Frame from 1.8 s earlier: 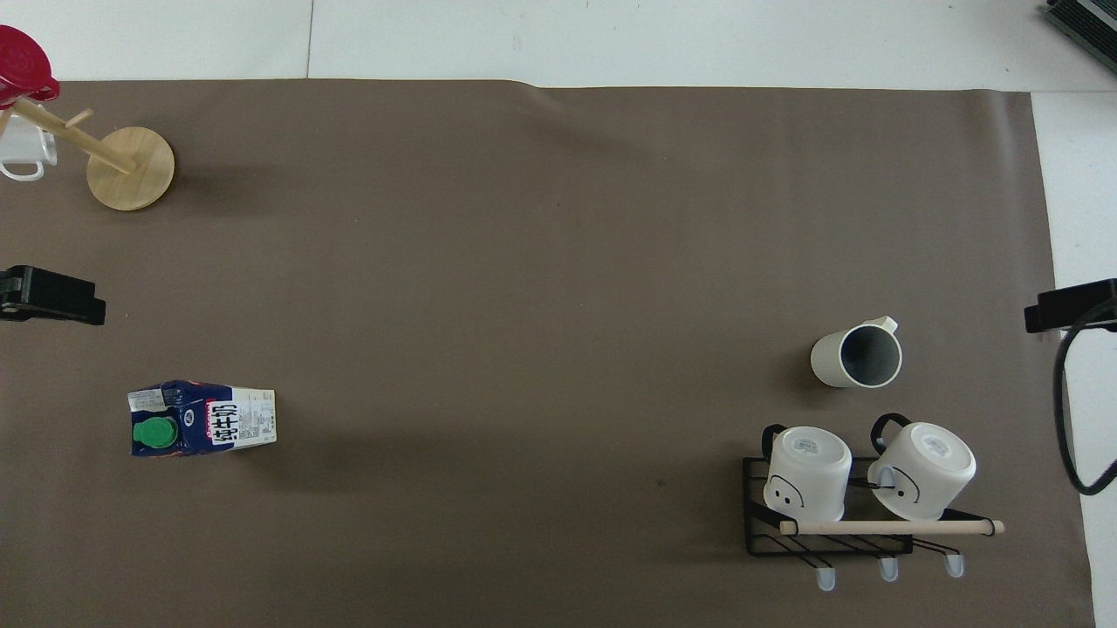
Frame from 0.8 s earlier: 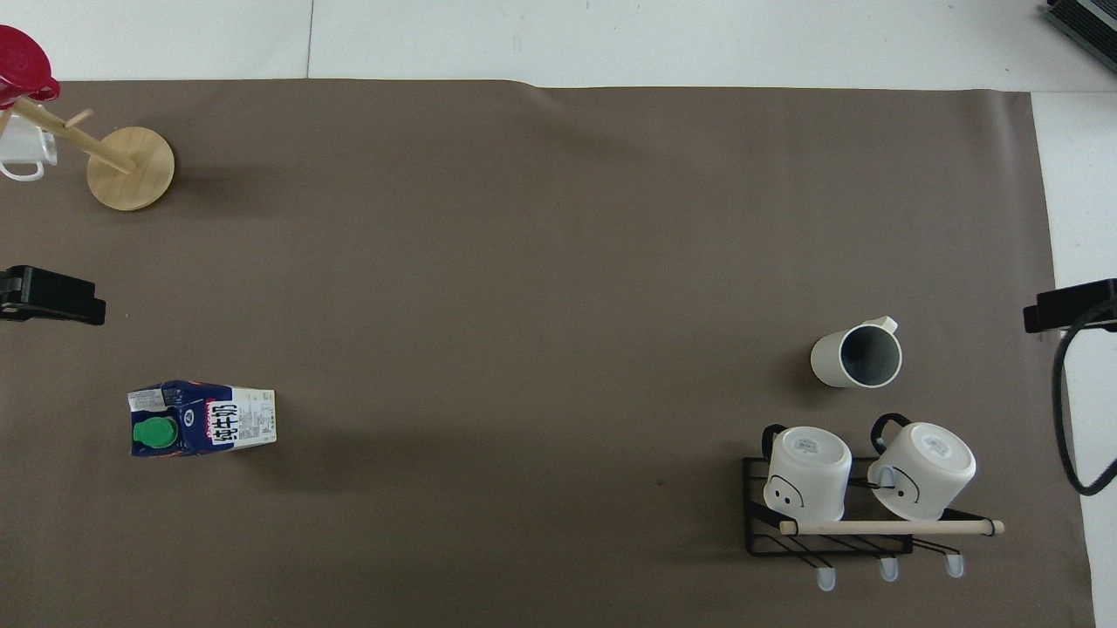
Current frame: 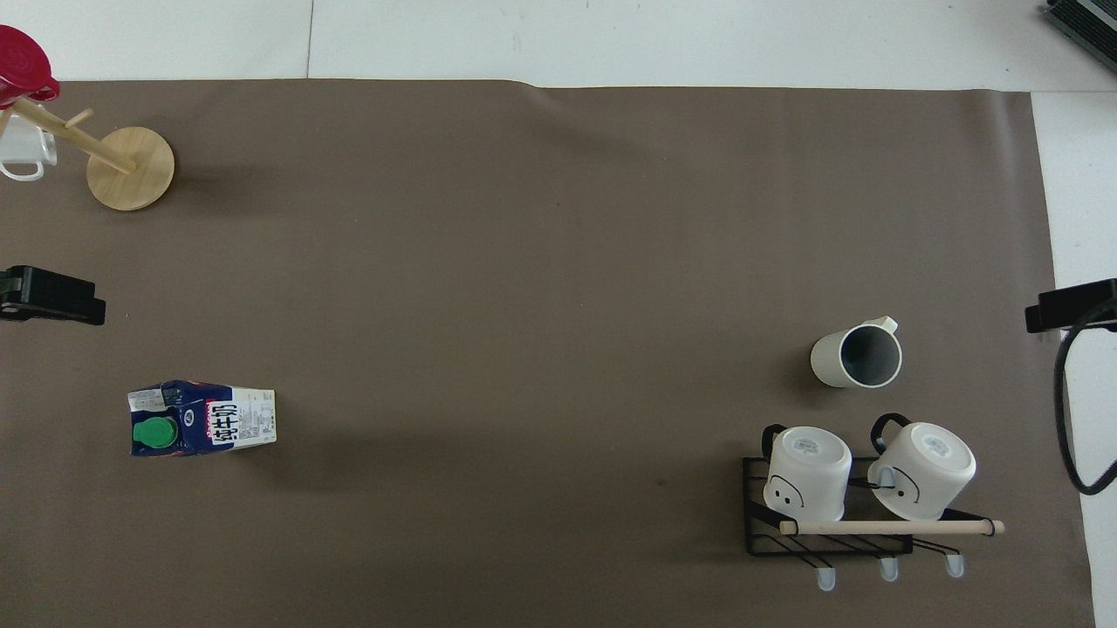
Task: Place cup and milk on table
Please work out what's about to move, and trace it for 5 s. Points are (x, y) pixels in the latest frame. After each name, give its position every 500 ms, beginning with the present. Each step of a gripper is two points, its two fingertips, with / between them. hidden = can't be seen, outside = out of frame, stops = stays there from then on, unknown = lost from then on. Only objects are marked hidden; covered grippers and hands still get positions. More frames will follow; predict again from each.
robot's right gripper: outside/(1036, 318) outside/(1041, 315) outside/(1045, 315) outside/(1048, 316) outside/(1052, 317) (1099, 309)/(1003, 308) (1008, 307)/(927, 307) (911, 313)/(841, 319) (880, 337)/(814, 344) (871, 339)/(807, 346) (860, 342)/(807, 345)

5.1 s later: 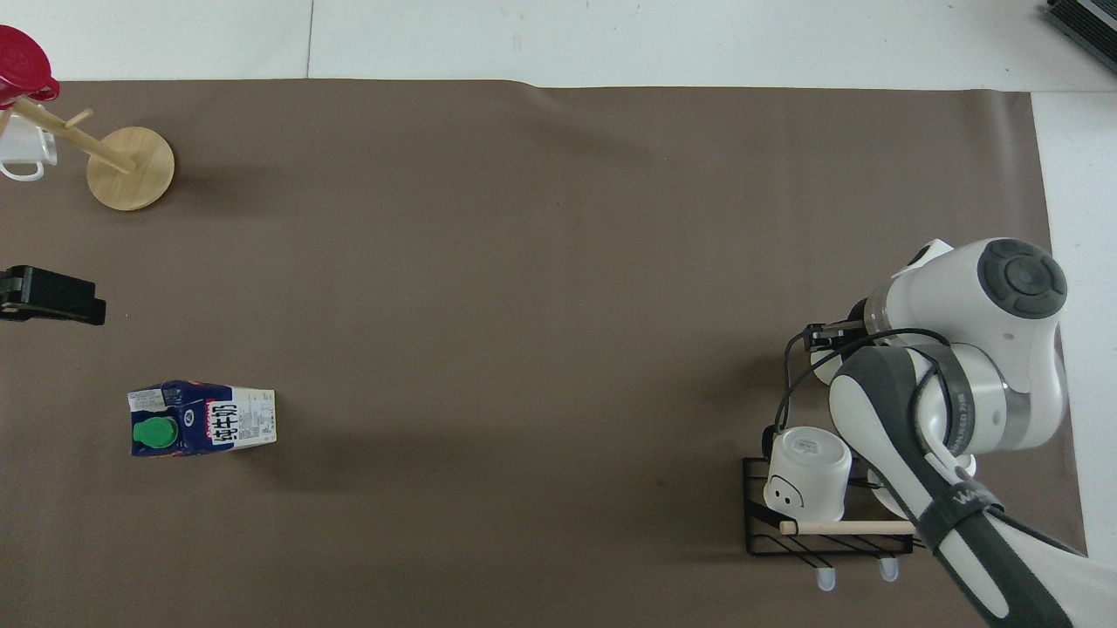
white mug with dark interior: (857, 356) (849, 324) (825, 299) (759, 300) (684, 314) hidden hidden hidden (588, 352) stops
robot's left gripper: (91, 311)/outside (93, 311)/outside (93, 311)/outside (97, 327)/outside (113, 380)/(15, 385) (142, 405)/(51, 409) (169, 403)/(83, 406) (193, 410)/(112, 411) (206, 412)/(127, 412) (202, 413)/(148, 411) (192, 412)/(160, 410)
robot's right gripper: (852, 341)/(812, 344) (829, 329)/(826, 329) (824, 285)/(820, 284) (746, 282)/(742, 281) (647, 307)/(644, 305) (583, 339)/(581, 337) (568, 342)/(565, 340) (582, 343)/(551, 327) (623, 319)/(558, 290) (715, 322)/(639, 303) (884, 312)/(799, 305)

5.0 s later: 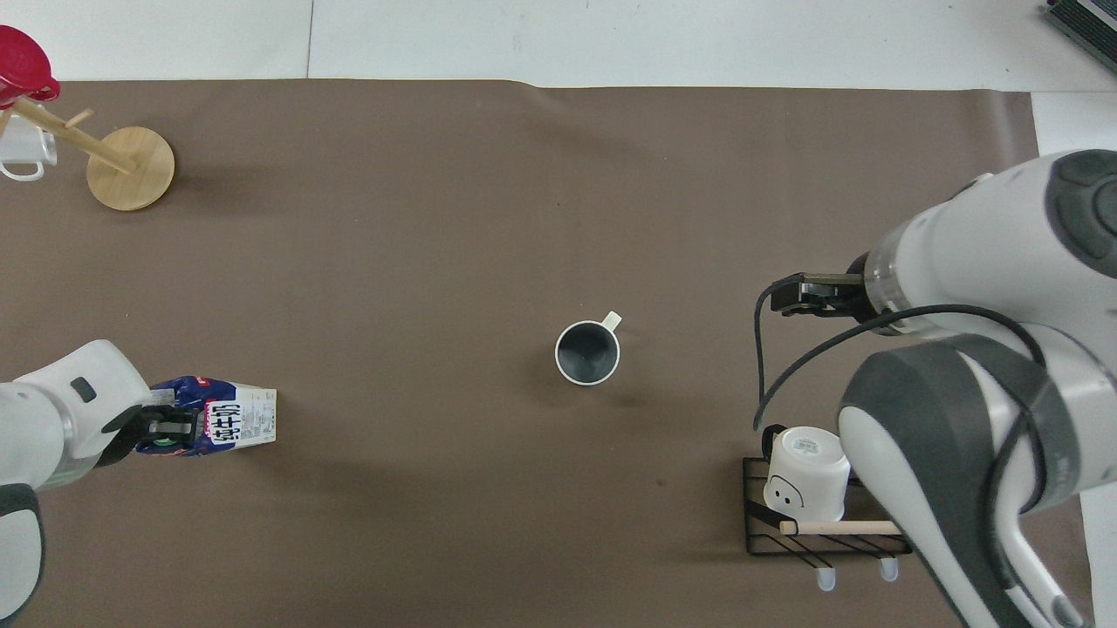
blue milk carton with green cap: (204, 417) (211, 399) (303, 370) (386, 352) (441, 353) (464, 348) stops
robot's left gripper: (192, 412)/(160, 410) (194, 394)/(160, 394) (297, 362)/(263, 366) (400, 345)/(367, 348) (448, 344)/(416, 347) (465, 339)/(435, 342) (477, 336)/(424, 340) (501, 344)/(427, 351) (447, 348)/(359, 354) (267, 330)/(167, 329) (173, 330)/(69, 329)
robot's right gripper: (874, 313)/(790, 306) (1012, 300)/(923, 293) (1068, 291)/(978, 280) outside/(1057, 292) outside/(1069, 307) outside/(1067, 307) outside/(1047, 308) outside/(1048, 308) outside/(1049, 308) outside/(1043, 310) outside/(1037, 320)

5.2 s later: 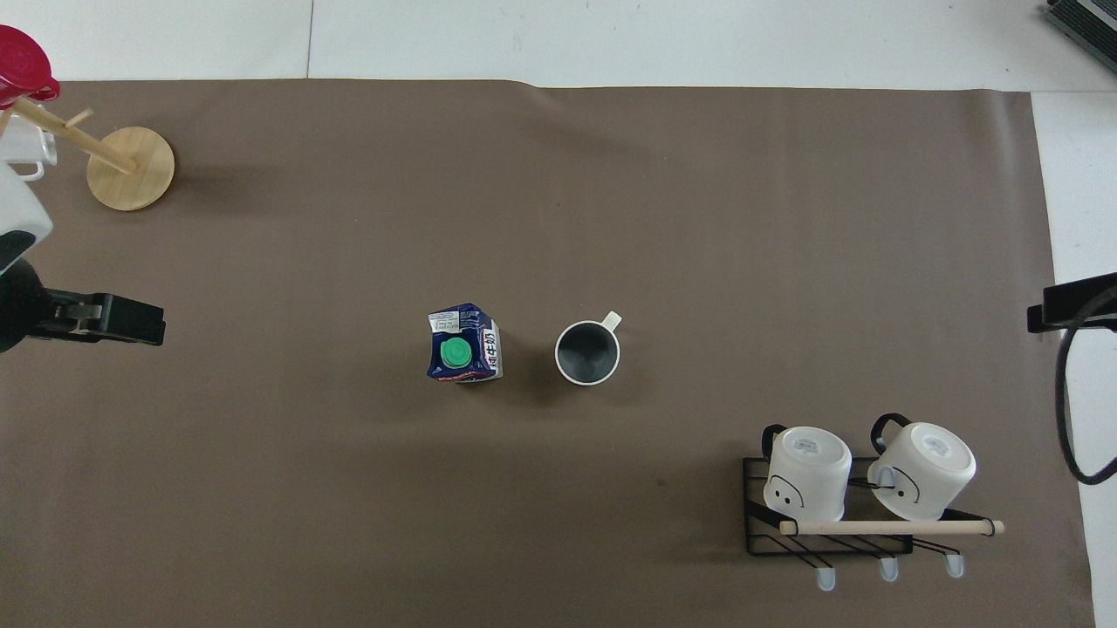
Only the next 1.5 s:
robot's left gripper: (151, 330)/(46, 326) (112, 342)/(8, 336) (123, 343)/(22, 337) (127, 349)/(25, 342)

